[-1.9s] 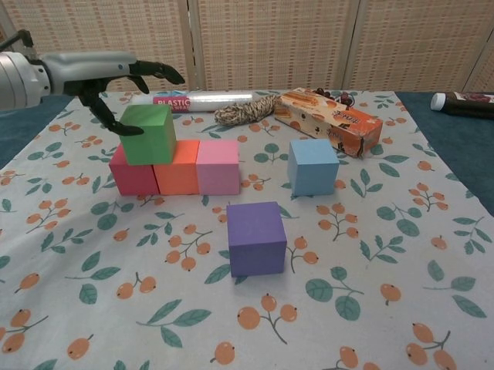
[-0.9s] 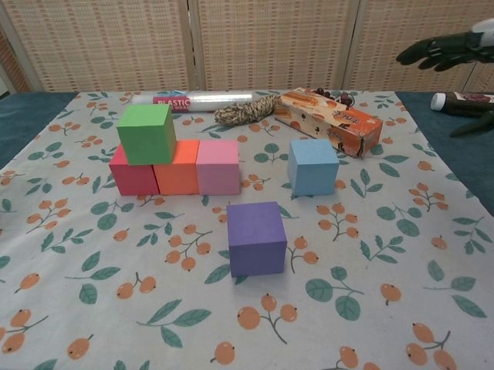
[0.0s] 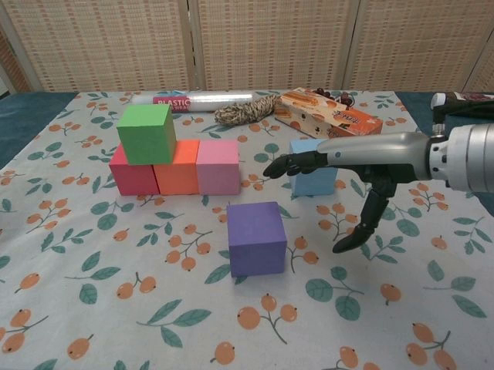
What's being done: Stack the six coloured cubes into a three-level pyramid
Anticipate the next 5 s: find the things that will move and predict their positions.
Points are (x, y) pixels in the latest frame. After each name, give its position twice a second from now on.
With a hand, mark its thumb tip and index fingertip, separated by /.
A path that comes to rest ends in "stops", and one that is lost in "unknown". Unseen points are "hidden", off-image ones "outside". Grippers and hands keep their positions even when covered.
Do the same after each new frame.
purple cube: (256, 238) (256, 238) (255, 234) (256, 123) (235, 110) (214, 122) (211, 130) (210, 132) (207, 130) (202, 127) (197, 129)
left robot hand: outside outside outside (0, 166)/(13, 102) (0, 167)/(10, 103) (0, 169)/(5, 105) (0, 172)/(2, 108) outside outside outside outside
right robot hand: (333, 251)/(264, 174) (294, 263)/(239, 193) (282, 255)/(242, 200) (283, 144)/(247, 86) (258, 123)/(230, 79) (233, 132)/(209, 94) (222, 137)/(198, 100) (224, 140)/(197, 98) (221, 136)/(202, 101) (213, 133)/(199, 97) (207, 136)/(196, 101)

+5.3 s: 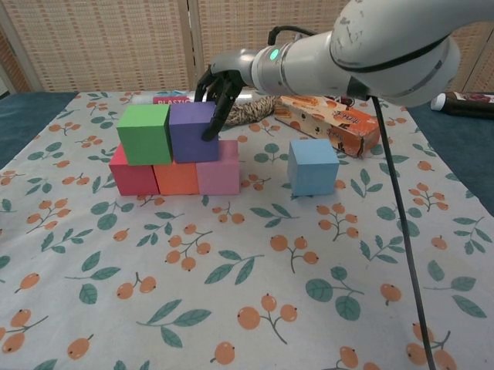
right robot hand: (204, 139)/(194, 103) (202, 139)/(194, 104) (200, 140)/(193, 104) (200, 140)/(193, 104) (201, 140)/(195, 104) (201, 140)/(196, 104) (199, 141)/(195, 105) (198, 142)/(194, 106) (198, 142)/(192, 92) (223, 124)/(215, 67) (248, 106)/(239, 47)

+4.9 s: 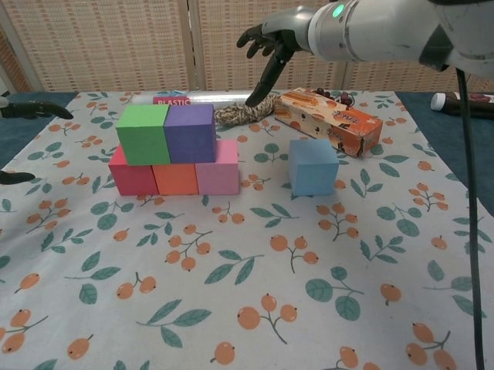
left robot hand: (35, 177)/(73, 118) (69, 182)/(109, 126) (79, 186)/(118, 129) (84, 184)/(121, 127) (90, 183)/(125, 126) (87, 184)/(123, 127) (86, 182)/(122, 125) (85, 179)/(122, 122) (64, 183)/(103, 126) (37, 198)/(76, 142) (46, 217)/(82, 163)
right robot hand: (248, 105)/(238, 45) (251, 110)/(242, 52) (233, 122)/(227, 67) (224, 125)/(219, 69) (222, 127)/(216, 71) (219, 129)/(214, 73) (216, 130)/(211, 74) (217, 131)/(211, 74) (233, 132)/(223, 75) (260, 145)/(239, 90) (270, 177)/(245, 125)

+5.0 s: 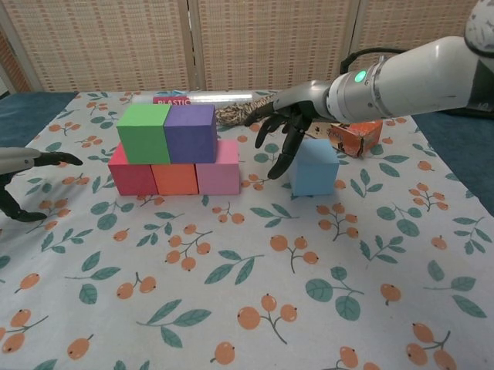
light blue cube: (313, 166) (313, 166) (313, 166) (313, 166) (313, 166) (313, 166) (313, 166) (313, 166) (310, 153) (278, 88) (206, 77)
left robot hand: (46, 217)/(82, 163) (61, 217)/(98, 164) (76, 220)/(111, 166) (80, 219)/(114, 165) (76, 217)/(113, 165) (51, 206)/(88, 151) (10, 190)/(44, 127) (2, 188)/(36, 123) (4, 188)/(38, 121) (10, 200)/(49, 130) (2, 181)/(35, 113)
right robot hand: (270, 177)/(245, 125) (252, 187)/(230, 134) (247, 187)/(226, 134) (245, 186)/(225, 133) (249, 183)/(228, 129) (280, 166)/(254, 108) (345, 163)/(305, 105) (337, 181)/(301, 135) (326, 167)/(300, 126) (297, 101)/(272, 54) (222, 86)/(203, 42)

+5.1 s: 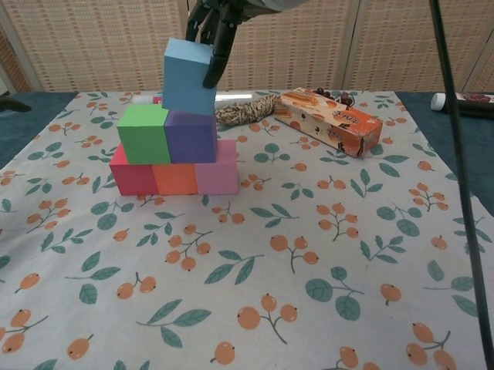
light blue cube: (190, 77) (164, 85) (156, 90) (153, 91) (155, 92) (157, 92) stops
left robot hand: (0, 176)/(31, 109) (0, 173)/(15, 106) (0, 177)/(13, 111) (0, 178)/(12, 113) (0, 180)/(14, 114) (0, 181)/(14, 115) (0, 182)/(15, 116) (0, 182)/(17, 116) (9, 187)/(39, 119) (45, 194)/(84, 131) (56, 204)/(97, 144)
right robot hand: (205, 86)/(188, 43) (179, 92)/(164, 53) (168, 97)/(154, 58) (164, 97)/(151, 59) (166, 99)/(154, 60) (169, 100)/(157, 61) (171, 101)/(158, 61) (172, 102)/(153, 53) (188, 89)/(166, 36) (281, 115)/(243, 62) (323, 157)/(272, 108)

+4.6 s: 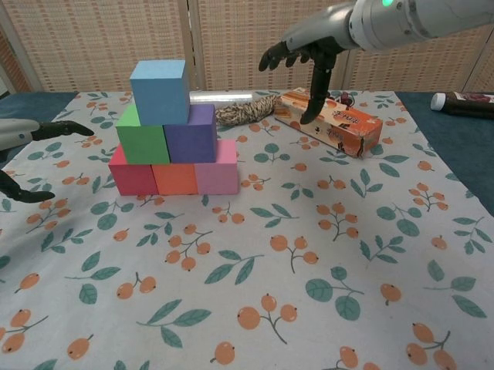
left robot hand: (54, 195)/(93, 133) (56, 206)/(98, 146) (60, 201)/(101, 143) (74, 202)/(114, 144) (81, 200)/(120, 143) (86, 201)/(123, 146) (92, 200)/(127, 144) (88, 204)/(126, 146) (77, 205)/(118, 149) (52, 209)/(92, 151) (55, 220)/(95, 163)
right robot hand: (303, 123)/(261, 69) (328, 166)/(275, 118) (294, 173)/(245, 120) (272, 182)/(226, 128) (271, 187)/(225, 131) (262, 188)/(219, 133) (258, 188)/(216, 132) (259, 189)/(216, 131) (278, 179)/(235, 123) (321, 165)/(279, 111) (320, 186)/(277, 133)

